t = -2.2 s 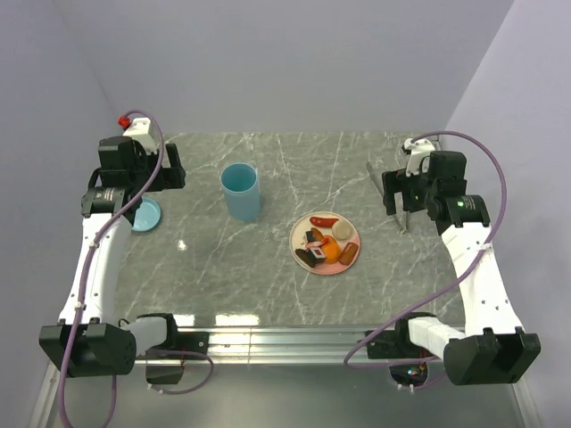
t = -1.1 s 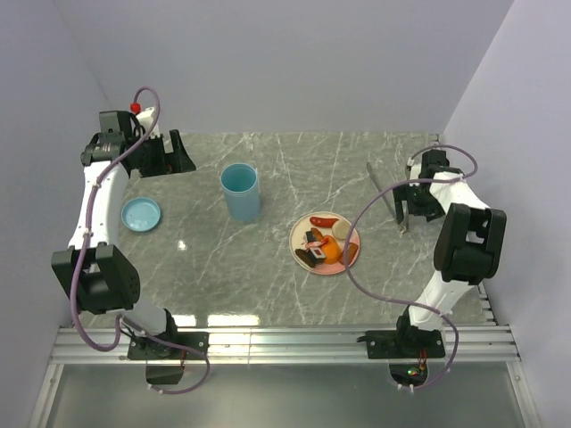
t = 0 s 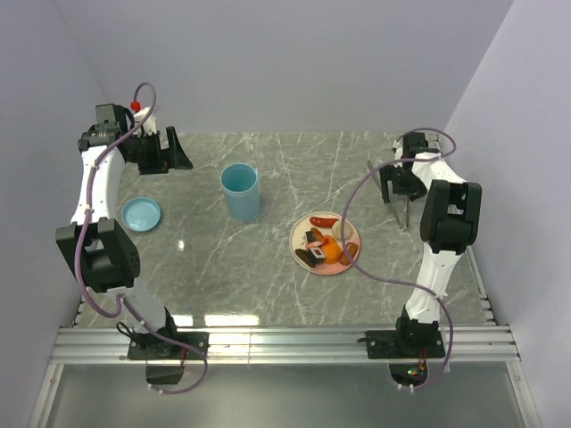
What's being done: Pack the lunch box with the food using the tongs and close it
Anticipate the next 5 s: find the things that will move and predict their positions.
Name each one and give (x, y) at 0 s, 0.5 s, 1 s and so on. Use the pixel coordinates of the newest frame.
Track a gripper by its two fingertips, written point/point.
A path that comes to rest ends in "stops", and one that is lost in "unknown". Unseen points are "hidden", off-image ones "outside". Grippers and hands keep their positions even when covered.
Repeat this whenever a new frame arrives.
metal tongs: (396, 193) (396, 191) (396, 194) (393, 187) (378, 169) (351, 177) (330, 200) (327, 204) stops
robot's left gripper: (169, 171)/(192, 166) (169, 173)/(192, 168) (168, 173)/(192, 169) (166, 166)/(190, 165) (171, 145)/(194, 152) (233, 148)/(247, 176) (302, 173)/(303, 210) (319, 182)/(317, 212) (317, 191)/(315, 210) (316, 194)/(315, 206) (316, 194)/(315, 204)
robot's right gripper: (386, 201)/(410, 200) (386, 201)/(406, 199) (386, 203)/(404, 202) (388, 203)/(400, 203) (378, 177)/(387, 176) (351, 186)/(356, 184) (325, 210)/(328, 208) (322, 210)/(326, 209) stops

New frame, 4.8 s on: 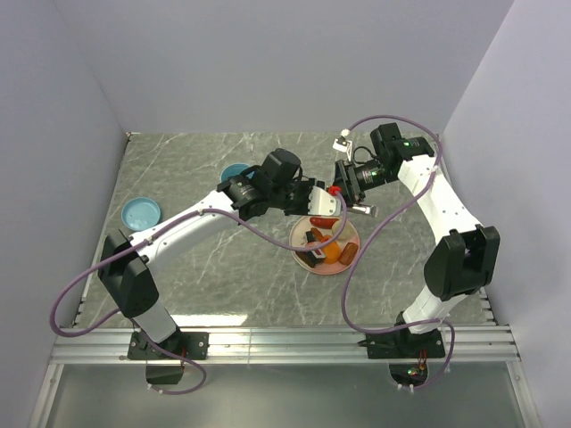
metal tongs: (326, 204) (325, 205) (323, 204) (323, 204) (343, 187) (358, 190) (373, 225) (375, 234) (370, 236) (372, 234) (353, 185)
round beige bun: (342, 230) (342, 230) (342, 230) (342, 230) (342, 230) (342, 230) (342, 230) (342, 230) (342, 230) (343, 224) (314, 169)
robot's left gripper: (316, 195)/(315, 205) (315, 196)/(315, 206) (314, 197)/(314, 206) (316, 185)/(315, 204) (305, 159)/(314, 197) (232, 118)/(260, 137) (186, 134)/(218, 144) (181, 146)/(212, 154) (180, 146)/(211, 154) (180, 149)/(210, 158) (175, 147)/(205, 155)
robot's right gripper: (320, 211)/(325, 210) (320, 212)/(325, 212) (326, 215)/(331, 215) (328, 215)/(331, 215) (345, 192)/(349, 191) (367, 210)/(376, 201) (380, 245)/(392, 235) (381, 251)/(396, 242) (377, 253)/(390, 246) (378, 248)/(386, 243) (363, 201)/(370, 195)

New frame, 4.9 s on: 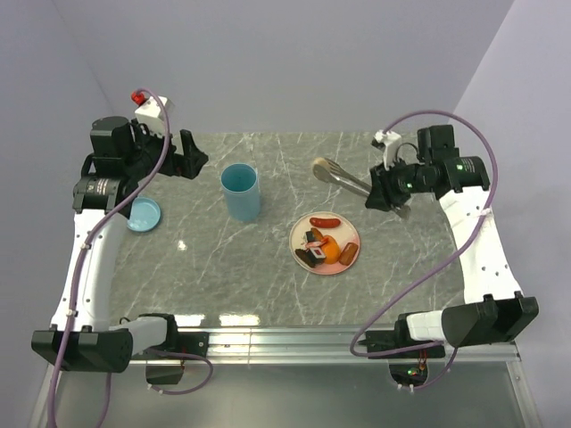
metal tongs: (360, 186) (301, 173) (284, 176) (309, 174) (353, 207) (359, 213) (351, 212) (346, 211) (336, 192) (304, 176) (276, 166)
round beige bun: (322, 169) (257, 162) (246, 173) (241, 188) stops
red sausage: (325, 222) (325, 222) (325, 222) (325, 222) (325, 222) (325, 222) (325, 222) (325, 222) (306, 200) (265, 178) (234, 167)
robot's left gripper: (175, 148)/(206, 156) (160, 150)/(191, 154) (159, 150)/(190, 154) (159, 150)/(190, 154) (163, 151)/(193, 156) stops
robot's right gripper: (366, 204)/(373, 198) (311, 188)/(315, 181) (292, 191)/(300, 181) (311, 190)/(318, 179) (372, 224)/(376, 214) (372, 222)/(375, 211) (365, 217)/(367, 207) (359, 218)/(361, 209) (348, 203)/(351, 196) (312, 162)/(315, 155) (286, 178)/(289, 172)

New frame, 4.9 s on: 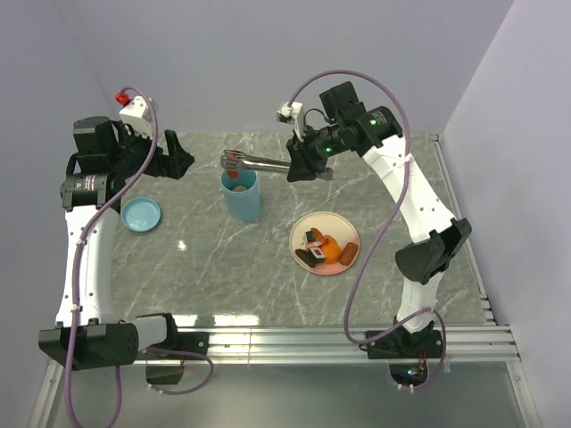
metal tongs: (276, 166) (279, 169) (287, 171) (327, 201) (351, 227) (354, 239) (353, 236) (353, 234) (362, 229) (365, 226) (336, 189)
pink shrimp: (316, 243) (316, 243) (316, 243) (316, 243) (316, 243) (316, 243) (316, 243) (318, 241) (321, 231) (320, 226) (282, 181)
robot's right gripper: (288, 178)/(291, 172) (289, 182)/(293, 175) (291, 183)/(298, 172) (344, 214)/(349, 204) (368, 244)/(373, 233) (371, 251)/(377, 239) (367, 248)/(373, 237) (365, 246)/(370, 238) (374, 240)/(377, 234) (377, 238)/(380, 234) (353, 198)/(355, 192)

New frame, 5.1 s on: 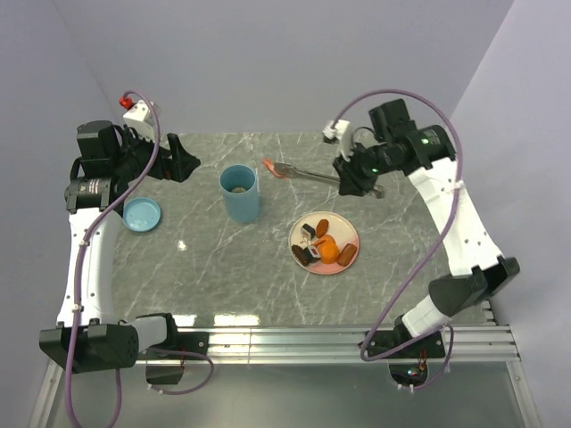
metal tongs: (327, 179) (290, 173) (291, 175) (331, 199) (343, 221) (339, 215) (315, 166) (286, 169) (280, 172) (318, 200) (343, 238)
pink shrimp: (272, 169) (240, 167) hidden hidden hidden hidden hidden hidden hidden hidden hidden
black and white sushi roll: (308, 231) (308, 231) (308, 231) (308, 231) (307, 227) (304, 218) (269, 161) (244, 167) hidden hidden hidden
robot's right gripper: (340, 192)/(342, 186) (300, 185)/(303, 180) (293, 188)/(300, 175) (351, 224)/(359, 214) (352, 235)/(359, 225) (351, 232)/(355, 227) (326, 180)/(329, 173) (292, 181)/(295, 175) (282, 182)/(289, 170) (336, 219)/(342, 207) (360, 257)/(367, 242)

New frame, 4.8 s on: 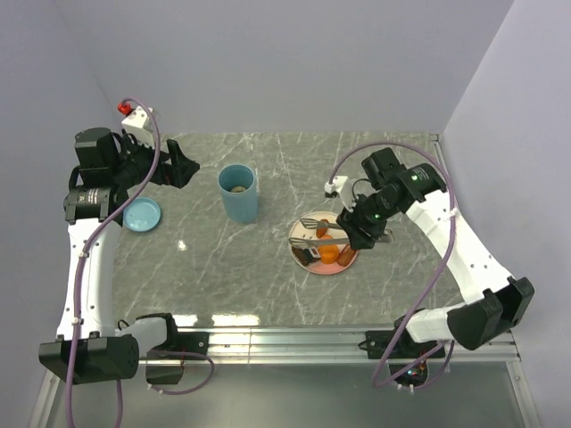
metal tongs: (340, 234) (349, 246) (346, 247) (343, 247) (344, 237) (340, 208) (304, 182) (277, 178) (275, 178) (294, 182) (318, 207)
black and white sushi roll: (312, 254) (311, 253) (311, 252) (311, 252) (310, 240) (302, 208) (264, 178) (240, 173) (239, 185) (240, 190) (240, 190)
robot's right gripper: (353, 248)/(359, 234) (364, 260)/(371, 245) (360, 259)/(365, 243) (357, 254)/(360, 240) (361, 251)/(362, 240) (362, 234)/(365, 224) (310, 176)/(315, 167) (287, 190)/(293, 182) (286, 191)/(293, 182) (294, 192)/(303, 178) (342, 230)/(348, 217)

